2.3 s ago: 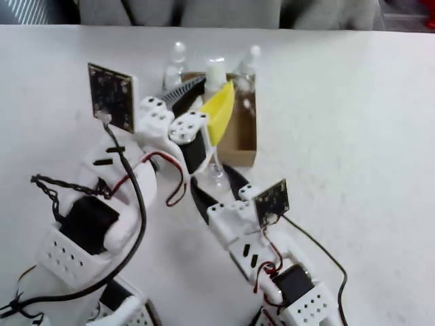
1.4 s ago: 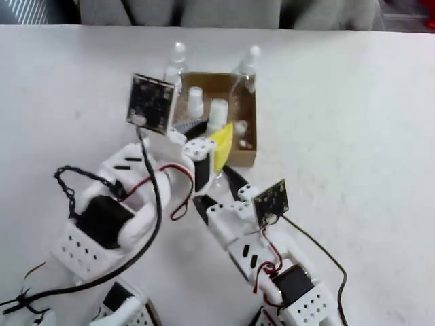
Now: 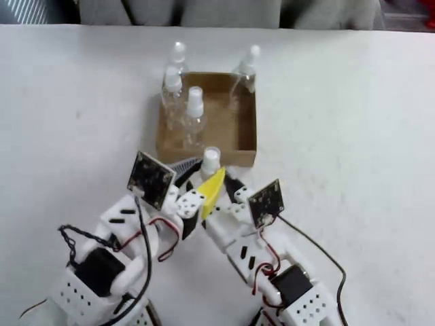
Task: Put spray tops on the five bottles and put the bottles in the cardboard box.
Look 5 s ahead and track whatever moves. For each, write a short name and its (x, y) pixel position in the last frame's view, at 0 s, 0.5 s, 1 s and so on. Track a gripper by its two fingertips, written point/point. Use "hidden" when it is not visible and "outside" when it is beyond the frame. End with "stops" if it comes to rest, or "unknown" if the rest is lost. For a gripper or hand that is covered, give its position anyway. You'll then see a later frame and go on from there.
white spray top: (211, 164) (213, 165) (214, 166) (215, 165) (215, 165) (242, 150) (261, 142) (264, 124) (258, 97) (255, 80) (249, 84)
clear plastic bottle: (212, 190) (212, 190) (212, 190) (213, 189) (213, 189) (230, 170) (244, 153) (246, 135) (240, 113) (241, 103) (241, 111)
left gripper: (203, 158)/(224, 168) (202, 163)/(231, 179) (202, 168)/(238, 191) (187, 159)/(228, 182) (151, 138)/(162, 144) (125, 149)/(129, 150) (126, 162)/(128, 163) (127, 177)/(130, 178) (125, 193)/(128, 194) (130, 197)/(134, 198) (131, 198)/(135, 199)
right gripper: (188, 181)/(220, 170) (189, 181)/(221, 170) (189, 181)/(221, 169) (190, 179)/(223, 168) (190, 179)/(223, 168) (214, 157)/(250, 155) (229, 139)/(258, 132) (230, 118)/(260, 112) (224, 94)/(263, 93) (226, 83)/(260, 82) (226, 89)/(255, 86)

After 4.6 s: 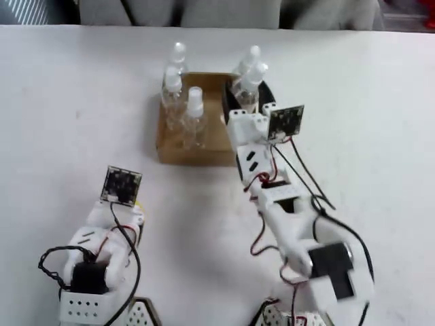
white spray top: (254, 77) (247, 86) (243, 89) (245, 88) (247, 87) (248, 89) (249, 91) (247, 92) stops
clear plastic bottle: (241, 101) (240, 113) (239, 117) (240, 117) (241, 116) (240, 117) (240, 119) (239, 121) stops
right gripper: (226, 80)/(260, 79) (226, 91)/(254, 87) (225, 95)/(251, 90) (225, 95)/(253, 90) (227, 94)/(257, 88) (226, 95)/(262, 89) (226, 97)/(267, 91) (227, 93)/(271, 88) (229, 84)/(279, 81) (243, 65)/(299, 65) (267, 76)/(311, 78)

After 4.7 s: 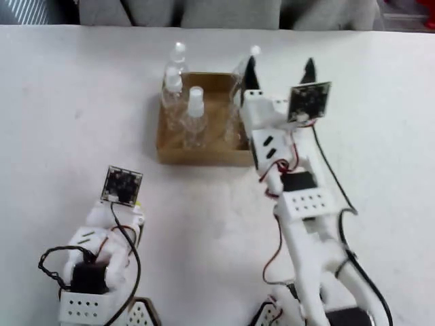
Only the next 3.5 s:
right gripper: (252, 55)/(311, 58) (276, 90)/(311, 92) (300, 125)/(312, 126) (291, 166)/(298, 164) (273, 207)/(281, 204) (270, 215)/(277, 212) stops

